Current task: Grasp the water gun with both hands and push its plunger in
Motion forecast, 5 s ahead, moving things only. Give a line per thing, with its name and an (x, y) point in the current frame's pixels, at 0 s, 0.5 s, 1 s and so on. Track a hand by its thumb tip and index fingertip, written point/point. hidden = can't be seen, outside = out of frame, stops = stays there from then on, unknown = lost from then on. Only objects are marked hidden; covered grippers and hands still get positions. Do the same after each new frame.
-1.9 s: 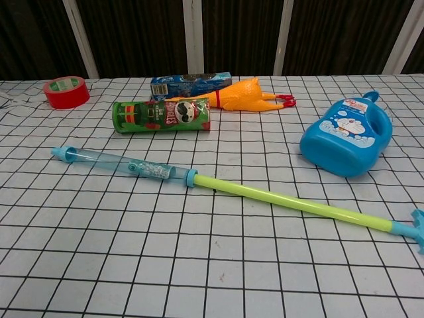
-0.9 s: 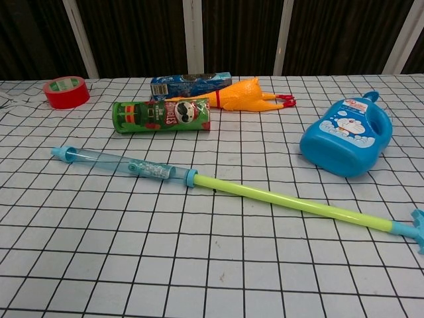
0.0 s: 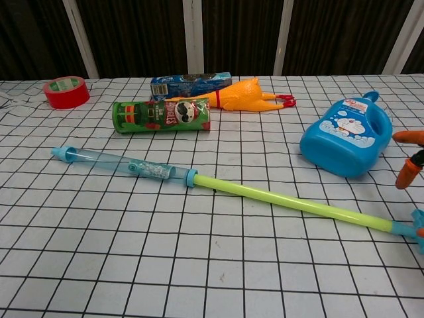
blue and green water gun: (240, 190) (240, 190) (240, 190) (240, 190) (242, 191) (243, 191) (242, 194) (238, 197) (238, 199) stops
left robot hand: outside outside outside outside outside outside outside (0, 166)/(11, 124) (35, 177)/(45, 141) (54, 183)/(61, 153) (56, 184)/(58, 159)
right robot hand: (417, 233)/(400, 187) (386, 241)/(373, 200) (383, 237)/(381, 209) (385, 232)/(387, 215) (393, 235)/(395, 221) (396, 236)/(397, 222) (401, 234)/(399, 220) (402, 232)/(400, 218) (402, 233)/(401, 219) (404, 233)/(402, 219) (406, 233)/(404, 219)

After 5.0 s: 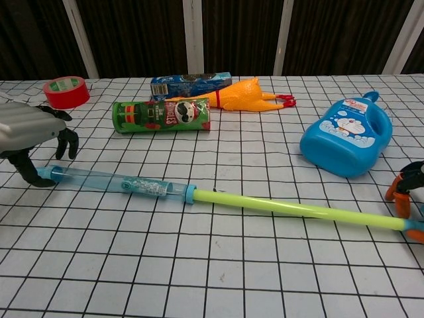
blue and green water gun: (240, 200) (240, 201) (238, 198) (237, 195) (238, 192) (237, 189) (229, 188) (223, 189) (217, 191) (213, 192) (209, 204)
left robot hand: (56, 184)/(58, 159) (65, 193)/(66, 170) (64, 185)/(57, 169) (63, 182)/(57, 164) (74, 182)/(67, 164) (88, 184)/(80, 165) (97, 190)/(88, 171) (103, 190)/(94, 170) (102, 189)/(94, 169) (101, 189)/(92, 169) (95, 193)/(103, 161)
right robot hand: (406, 233)/(404, 219) (406, 233)/(405, 219) (406, 233)/(404, 218) (402, 227)/(399, 213) (394, 220)/(391, 205) (372, 212)/(369, 197) (349, 206)/(346, 189) (332, 208)/(330, 192) (321, 213)/(319, 197) (313, 215)/(311, 199) (316, 212)/(302, 179)

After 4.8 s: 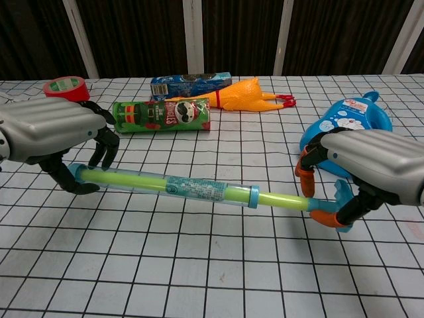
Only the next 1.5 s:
blue and green water gun: (211, 191) (205, 223) stops
left robot hand: (99, 188)/(91, 168) (88, 201)/(121, 151) (49, 186)/(88, 132) (0, 166)/(46, 110)
right robot hand: (310, 214)/(309, 197) (325, 209)/(291, 151) (375, 202)/(345, 136) (423, 189)/(402, 123)

